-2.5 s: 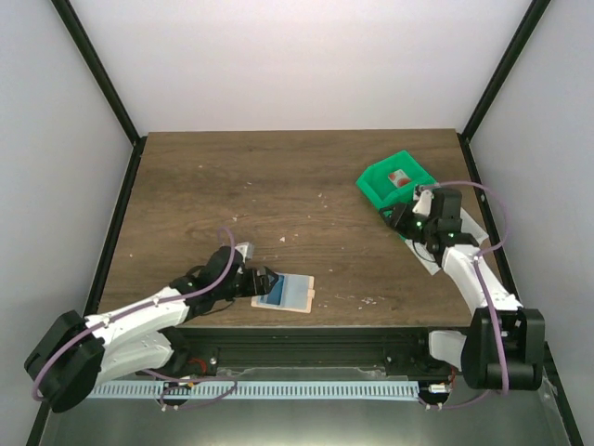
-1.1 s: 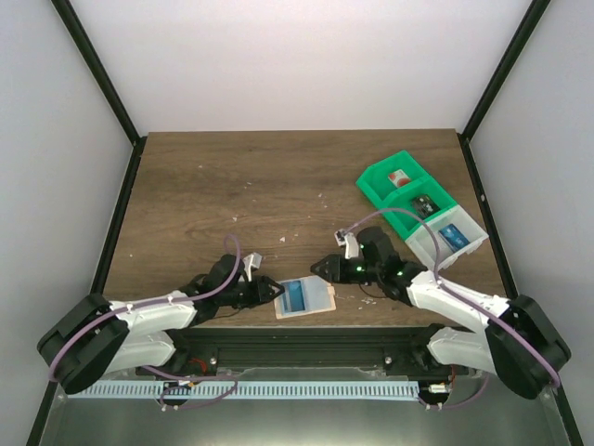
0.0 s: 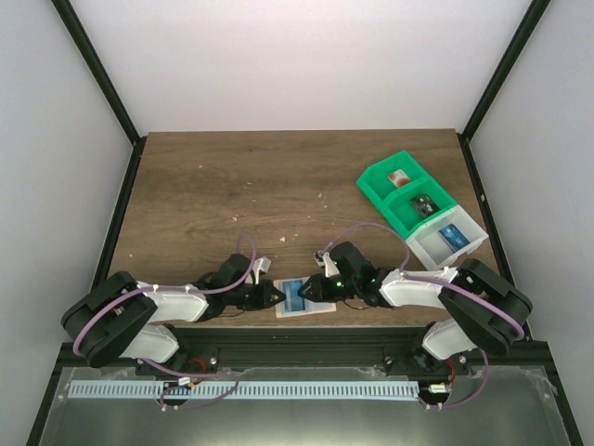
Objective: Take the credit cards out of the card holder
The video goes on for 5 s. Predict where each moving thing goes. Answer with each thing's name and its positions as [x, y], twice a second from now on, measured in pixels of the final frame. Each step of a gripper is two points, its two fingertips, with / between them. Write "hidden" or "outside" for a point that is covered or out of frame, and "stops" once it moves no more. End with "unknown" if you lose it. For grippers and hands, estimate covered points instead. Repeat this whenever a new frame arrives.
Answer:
blue credit card: [294, 296] [294, 296] [294, 296] [295, 297] [297, 297] [302, 297] [310, 294] [315, 292] [309, 277] [298, 270] [292, 275]
robot's left gripper: [285, 297]/[285, 297] [285, 297]/[285, 297] [285, 297]/[285, 297] [285, 297]/[285, 297] [285, 297]/[285, 297] [285, 297]/[285, 297] [285, 295]/[286, 295] [279, 290]/[288, 288] [283, 276]/[294, 273] [274, 270]/[281, 257] [272, 281]/[276, 263]
robot's right gripper: [298, 292]/[305, 292] [298, 293]/[304, 293] [301, 294]/[303, 294] [304, 295]/[304, 295] [308, 295]/[308, 295] [312, 294]/[312, 294] [318, 292]/[318, 292] [324, 291]/[324, 291] [320, 278]/[320, 278] [304, 273]/[304, 273] [300, 273]/[300, 273]

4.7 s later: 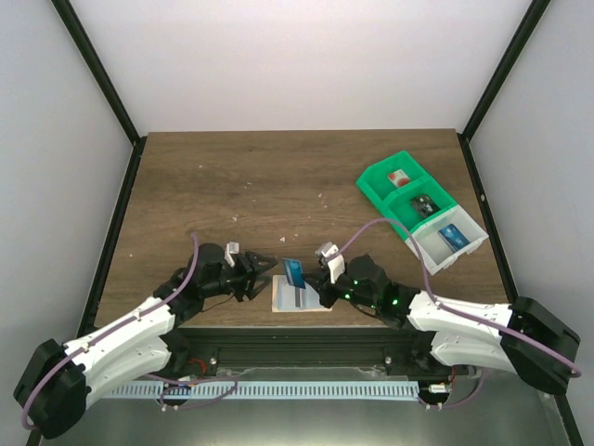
blue credit card: [294, 273] [290, 276] [285, 279] [283, 281] [283, 280] [281, 276] [287, 273] [293, 269] [296, 262] [335, 232] [403, 216]
robot's left gripper: [271, 277]/[277, 262] [273, 278]/[277, 259] [277, 278]/[279, 262] [275, 280]/[277, 271] [274, 279]/[274, 279] [271, 280]/[271, 280] [278, 274]/[278, 274] [279, 275]/[279, 275] [271, 273]/[281, 269] [258, 248]/[278, 248] [245, 241]/[272, 248]
robot's right gripper: [302, 274]/[302, 274] [298, 275]/[298, 275] [291, 281]/[291, 281] [288, 286]/[288, 286] [288, 287]/[288, 287] [292, 274]/[299, 267] [303, 268]/[309, 265] [305, 274]/[307, 274] [309, 269]/[309, 269] [340, 242]/[340, 242] [402, 224]/[402, 224]

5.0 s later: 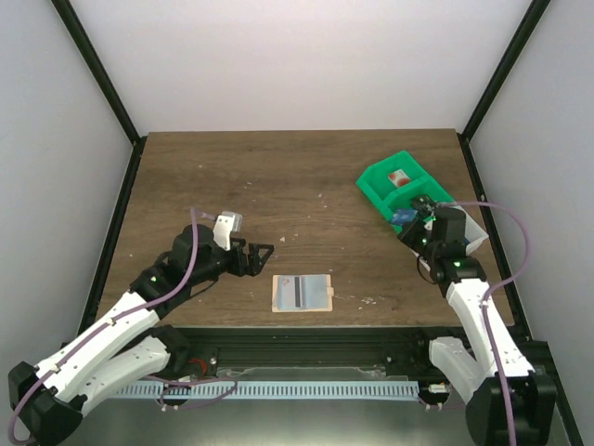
blue credit card: [403, 216] hidden [451, 234] hidden hidden [449, 232] [449, 231] [449, 232] [450, 233] [451, 235] [454, 238]
robot's right gripper: [403, 224]/[403, 224] [439, 220]/[439, 220] [461, 226]/[461, 226] [453, 234]/[453, 234] [452, 233]/[452, 233] [455, 233]/[455, 233] [455, 233]/[455, 233] [456, 233]/[457, 235] [459, 232]/[461, 235] [462, 233]/[465, 238] [460, 227]/[464, 234]

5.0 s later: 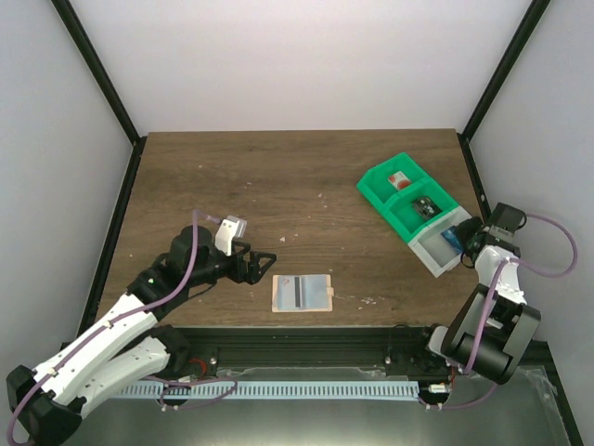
robot's left gripper: [250, 246]/[275, 257] [252, 249]/[279, 258] [267, 273]/[288, 274] [274, 283]/[290, 279] [268, 279]/[286, 275] [254, 269]/[272, 265] [259, 281]/[274, 273] [268, 288]/[281, 277] [276, 287]/[289, 276] stops
robot's right gripper: [461, 228]/[466, 236] [422, 208]/[427, 214] [361, 238]/[367, 241] [324, 279]/[330, 280] [306, 279]/[311, 279] [296, 290]/[301, 290] [299, 290]/[300, 290] stops

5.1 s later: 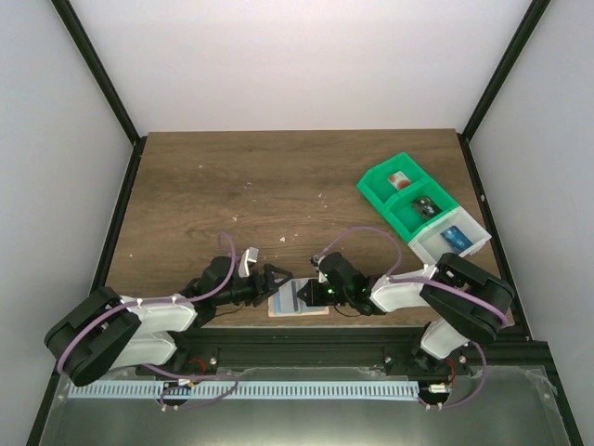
pale pink credit card: [290, 296] [295, 296] [301, 296] [309, 296] stops
robot's left gripper: [278, 287]/[292, 275] [282, 287]/[295, 275] [291, 283]/[302, 270] [300, 284]/[311, 271] [297, 283]/[308, 271] [290, 287]/[304, 276] [291, 291]/[304, 280] [293, 293]/[304, 285] [297, 294]/[302, 290] stops
robot's right gripper: [298, 294]/[298, 294] [297, 294]/[297, 294] [296, 294]/[299, 294] [315, 282]/[320, 282] [319, 279]/[324, 279] [314, 288]/[320, 288] [313, 291]/[319, 291] stops

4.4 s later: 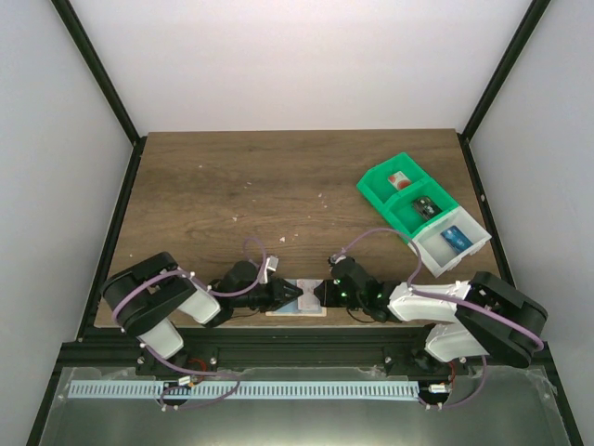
pale pink credit card: [309, 296] [309, 295] [309, 295] [309, 295] [306, 296] [300, 296] [295, 297] [295, 300] [294, 308] [295, 315] [295, 317]
robot's left gripper: [299, 294]/[303, 291] [301, 294]/[301, 294] [301, 294]/[301, 294] [301, 294]/[301, 294] [300, 294]/[300, 294] [295, 296]/[295, 296] [285, 295]/[285, 295] [283, 283]/[283, 283] [287, 307]/[287, 307] [287, 312]/[287, 312] [287, 313]/[287, 313]
robot's right gripper: [314, 291]/[316, 291] [314, 291]/[316, 291] [315, 291]/[316, 291] [314, 291]/[316, 291] [314, 291]/[315, 291] [314, 291]/[315, 291] [313, 292]/[315, 292] [307, 283]/[311, 280] [298, 296]/[305, 288] [293, 295]/[297, 291] [291, 297]/[293, 294]

